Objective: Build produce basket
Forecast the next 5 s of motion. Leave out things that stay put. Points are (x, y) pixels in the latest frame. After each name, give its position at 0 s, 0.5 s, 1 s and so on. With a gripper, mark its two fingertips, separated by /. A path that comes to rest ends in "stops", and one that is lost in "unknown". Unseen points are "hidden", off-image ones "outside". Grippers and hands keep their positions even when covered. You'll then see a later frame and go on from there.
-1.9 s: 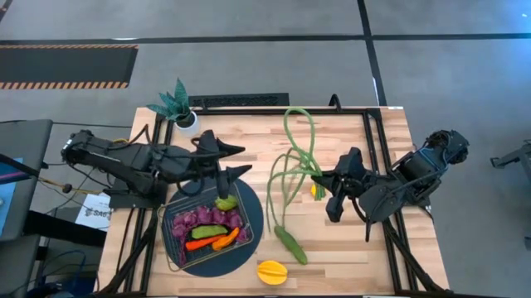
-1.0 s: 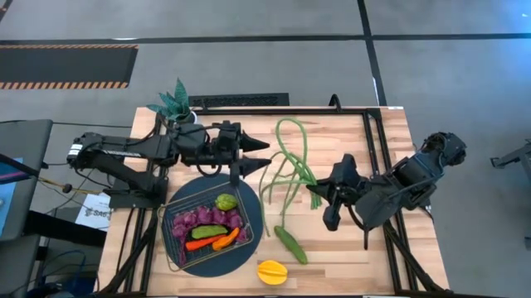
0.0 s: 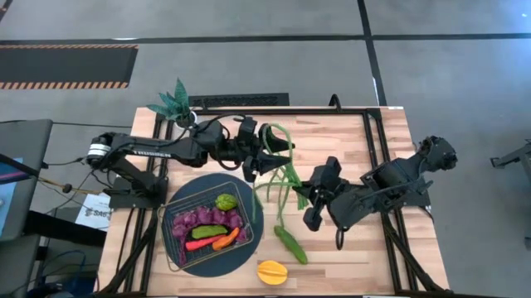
green long bean bunch: (281, 174) (277, 176) (273, 178) (270, 180) (266, 178) (260, 178) (275, 174) (287, 168) (289, 168) (293, 168) (297, 162)
robot's left gripper: (295, 147)/(291, 160) (296, 148)/(291, 161) (297, 147)/(295, 157) (296, 155)/(296, 155) (281, 149)/(281, 149) (272, 155)/(272, 155) (245, 135)/(245, 135) (232, 130)/(232, 130) (240, 132)/(242, 140) (229, 110)/(233, 129) (237, 123)/(240, 141)
robot's right gripper: (293, 186)/(293, 186) (281, 184)/(282, 184) (278, 185)/(279, 185) (280, 188)/(280, 187) (280, 189)/(281, 186) (274, 190)/(275, 187) (296, 178)/(297, 178) (308, 169)/(308, 168) (308, 171)/(308, 171) (313, 169)/(313, 169) (308, 165)/(309, 165)

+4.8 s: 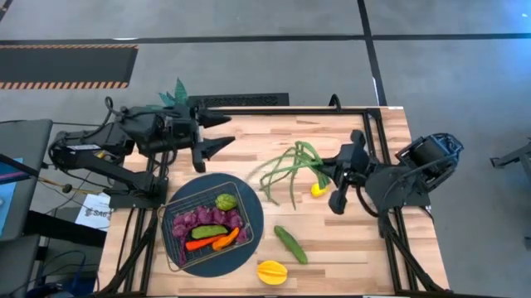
green long bean bunch: (295, 166) (299, 157) (300, 165) (299, 164) (288, 169) (282, 175) (283, 175) (284, 177) (286, 164) (262, 160) (215, 181)
robot's left gripper: (231, 119)/(235, 137) (256, 143)/(259, 161) (276, 138)/(281, 155) (285, 156)/(285, 174) (293, 148)/(295, 166) (294, 148)/(295, 162) (295, 148)/(295, 148) (295, 142)/(295, 142) (293, 145)/(293, 145) (272, 129)/(272, 129) (232, 147)/(232, 147)
robot's right gripper: (312, 164)/(312, 164) (317, 148)/(317, 147) (318, 165)/(318, 165) (312, 159)/(312, 159) (290, 179)/(291, 178) (284, 184)/(284, 184) (285, 186)/(285, 186) (288, 203)/(288, 197) (288, 194)/(288, 174) (329, 193)/(324, 171) (348, 183)/(341, 161)

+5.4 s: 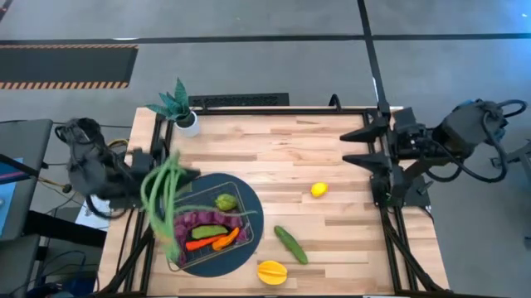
green long bean bunch: (168, 202) (132, 197) (121, 206) (179, 223) (206, 212) (199, 227) (196, 236) (186, 235) (185, 232) (184, 228) (192, 223)
wire basket: (207, 226) (207, 226) (207, 226) (207, 226) (207, 226) (207, 226) (207, 226) (208, 226) (212, 223) (216, 221) (221, 219)
green artichoke: (226, 202) (226, 202) (226, 202) (226, 202) (226, 202) (226, 202) (226, 202) (226, 201) (229, 199) (233, 196) (237, 194)
red-orange carrot: (204, 243) (204, 243) (204, 243) (204, 243) (204, 243) (204, 243) (204, 243) (205, 242) (211, 239) (216, 237) (221, 235)
orange pepper: (227, 240) (227, 240) (227, 240) (227, 240) (227, 240) (227, 240) (227, 240) (227, 239) (232, 237) (236, 234) (241, 231)
small green gourd: (209, 231) (209, 231) (209, 231) (209, 231) (209, 231) (209, 231) hidden (210, 231) (215, 229) (220, 227) (224, 225)
purple vegetable cluster: (207, 223) (207, 223) (207, 223) (207, 223) (207, 223) (207, 223) (207, 223) (208, 222) (213, 220) (217, 218) (222, 216)
robot's left gripper: (201, 171)/(201, 171) (170, 173)/(170, 173) (162, 182)/(162, 182) (206, 204)/(206, 204) (205, 198)/(205, 198) (197, 223)/(197, 223) (194, 231)/(194, 231) (184, 235)/(184, 236) (152, 235)/(152, 235) (164, 233)/(165, 234) (175, 220)/(179, 230)
robot's right gripper: (344, 159)/(342, 140) (337, 155)/(337, 138) (337, 156)/(337, 139) (334, 157)/(335, 141) (331, 161)/(332, 144) (331, 161)/(332, 145) (332, 162)/(333, 146) (332, 163)/(334, 146) (328, 168)/(329, 151) (324, 171)/(325, 154) (320, 176)/(322, 160)

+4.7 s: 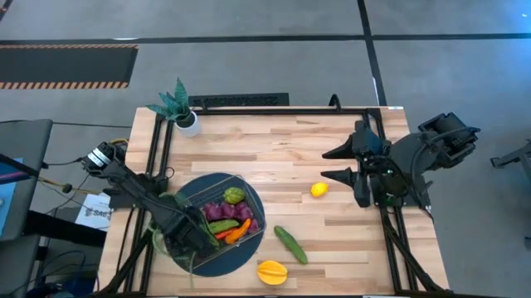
green long bean bunch: (184, 227) (198, 220) (212, 214) stops
wire basket: (218, 220) (223, 218) (228, 216) stops
orange pepper: (238, 233) (244, 230) (249, 227) (249, 227) (249, 227) (249, 227) (249, 227) (249, 227) (249, 227) (249, 225) (249, 222)
robot's left gripper: (170, 228)/(171, 233) (181, 219)/(185, 232) (202, 211)/(207, 225) (226, 191)/(233, 205) (230, 168)/(241, 179) (228, 171)/(236, 184) (218, 171)/(224, 186) (214, 169)/(221, 184) stops
robot's right gripper: (321, 175)/(323, 157) (321, 180)/(322, 164) (323, 184)/(323, 168) (328, 181)/(330, 167) (330, 202)/(332, 190) (315, 234)/(321, 226) (293, 263)/(299, 256) (290, 251)/(296, 243) (296, 250)/(303, 239) (283, 254)/(290, 242) (283, 254)/(290, 243)

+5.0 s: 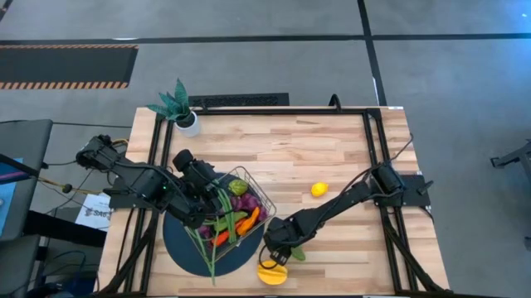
green cucumber: (287, 243) (287, 243) (275, 229) (248, 194) (249, 193) (250, 192) (250, 192) (250, 193) (253, 199) stops
robot's left gripper: (214, 167)/(223, 181) (214, 169)/(223, 183) (214, 170)/(222, 184) (213, 169)/(221, 183) (206, 166)/(215, 180) (209, 151)/(219, 165) stops
robot's right gripper: (283, 254)/(290, 243) (289, 254)/(292, 249) (275, 234)/(278, 230) (237, 200)/(239, 196) (229, 203)/(231, 198) (253, 198)/(256, 193) (244, 198)/(247, 193) (244, 197)/(247, 192) (251, 198)/(254, 194) (250, 206)/(254, 199) (249, 207)/(258, 192)

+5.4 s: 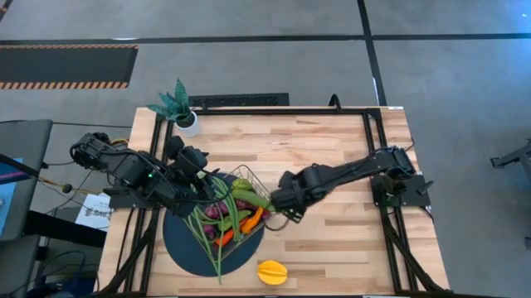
yellow lemon: hidden (319, 190) (319, 190) (319, 190) (319, 190) (319, 190) (319, 190) (318, 189) (320, 189) (320, 188) (310, 174)
robot's left gripper: (209, 154)/(218, 168) (209, 156)/(218, 170) (209, 155)/(219, 168) (209, 157)/(218, 170) (209, 159)/(217, 173) (208, 159)/(217, 173) (212, 160)/(221, 173) stops
robot's right gripper: (298, 202)/(307, 187) (329, 192)/(342, 179) (348, 183)/(356, 172) (346, 180)/(355, 168) (328, 195)/(335, 182) (320, 195)/(324, 180) (322, 197)/(318, 182) (319, 192)/(315, 178) (324, 196)/(321, 182) (324, 194)/(323, 186) (309, 182)/(310, 175)

